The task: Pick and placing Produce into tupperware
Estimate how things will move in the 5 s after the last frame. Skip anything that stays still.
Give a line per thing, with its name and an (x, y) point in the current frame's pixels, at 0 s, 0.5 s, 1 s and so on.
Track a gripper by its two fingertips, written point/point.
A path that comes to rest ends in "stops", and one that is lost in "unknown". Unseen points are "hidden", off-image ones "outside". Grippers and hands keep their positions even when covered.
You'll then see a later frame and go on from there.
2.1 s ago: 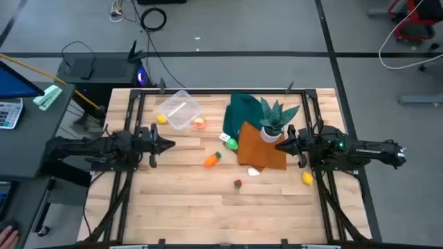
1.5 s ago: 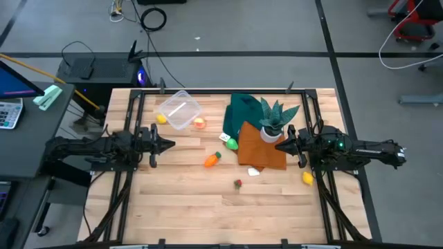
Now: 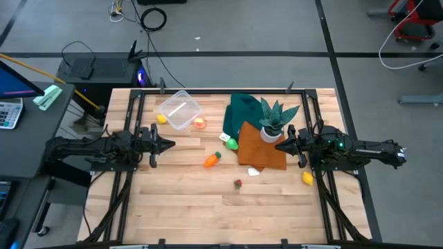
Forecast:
robot's left gripper: (176, 143)/(176, 145) (176, 143)/(176, 145) (176, 143)/(176, 144) (176, 143)/(176, 144) (175, 143)/(175, 143) (175, 141)/(175, 142) (171, 132)/(171, 132) (179, 109)/(180, 110) (167, 103)/(168, 104) (156, 115)/(158, 117) (156, 112)/(158, 114)
robot's right gripper: (275, 148)/(275, 148) (275, 148)/(275, 148) (275, 148)/(275, 148) (275, 148)/(275, 148) (274, 143)/(274, 143) (278, 150)/(278, 150) (299, 146)/(299, 146) (283, 124)/(283, 124) (275, 113)/(275, 113) (271, 106)/(271, 106) (270, 104)/(270, 104)

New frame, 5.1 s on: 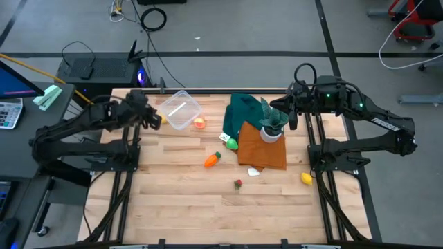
robot's left gripper: (154, 109)/(157, 110) (145, 101)/(150, 103) (155, 101)/(159, 104) (161, 105)/(165, 108) (152, 110)/(155, 112) (151, 122)/(157, 123) (154, 116)/(160, 118) (158, 113)/(165, 118) (153, 114)/(164, 123) (153, 116)/(162, 126) (155, 115)/(162, 126)
robot's right gripper: (270, 104)/(270, 104) (270, 104)/(270, 104) (268, 105)/(268, 105) (267, 105)/(267, 105) (263, 105)/(263, 105) stops

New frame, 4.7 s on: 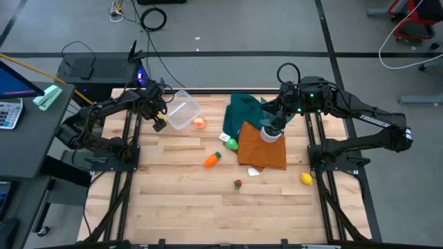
robot's left gripper: (154, 114)/(162, 125) (155, 116)/(162, 128) (156, 116)/(165, 126) (157, 115)/(166, 126) (157, 116)/(166, 126) (158, 116)/(166, 127) (160, 119)/(168, 130) stops

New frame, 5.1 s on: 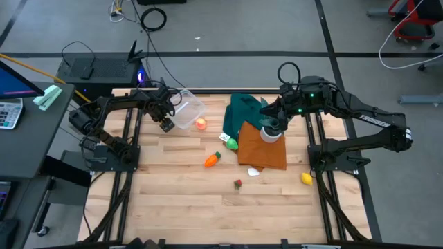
robot's left gripper: (163, 120)/(168, 126) (158, 119)/(163, 126) (156, 117)/(160, 122) (155, 113)/(160, 118) (153, 114)/(163, 123) (154, 115)/(163, 125) (153, 116)/(164, 125) (153, 119)/(164, 128) (155, 119)/(164, 127) (157, 120)/(162, 125) (155, 122)/(160, 127)

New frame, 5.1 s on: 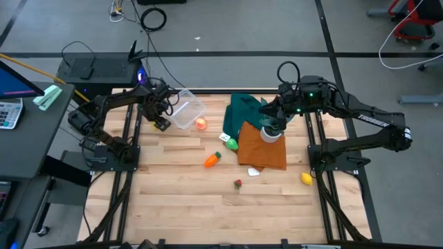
yellow lemon: (156, 124) (156, 116) hidden hidden (183, 113) (181, 116) stops
robot's left gripper: (154, 121)/(160, 127) (157, 107)/(163, 113) (178, 94)/(183, 99) (182, 101)/(187, 106) (181, 108)/(186, 114) (182, 111)/(187, 116) (182, 111)/(187, 117) (183, 112)/(187, 118) (183, 115)/(187, 120) (182, 113)/(189, 121) (184, 98)/(191, 106)

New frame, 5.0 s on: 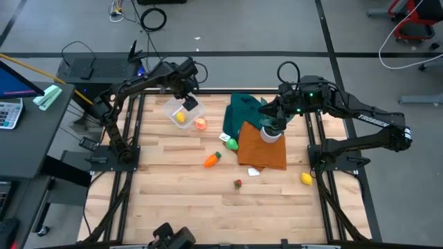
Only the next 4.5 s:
robot's left gripper: (184, 98)/(191, 106) (202, 114)/(206, 122) (207, 134)/(210, 141) (207, 146)/(213, 155) (209, 149)/(220, 162) (209, 154)/(219, 167) (209, 155)/(217, 168) (209, 156)/(216, 167) (210, 158)/(213, 164) (206, 146)/(209, 152)

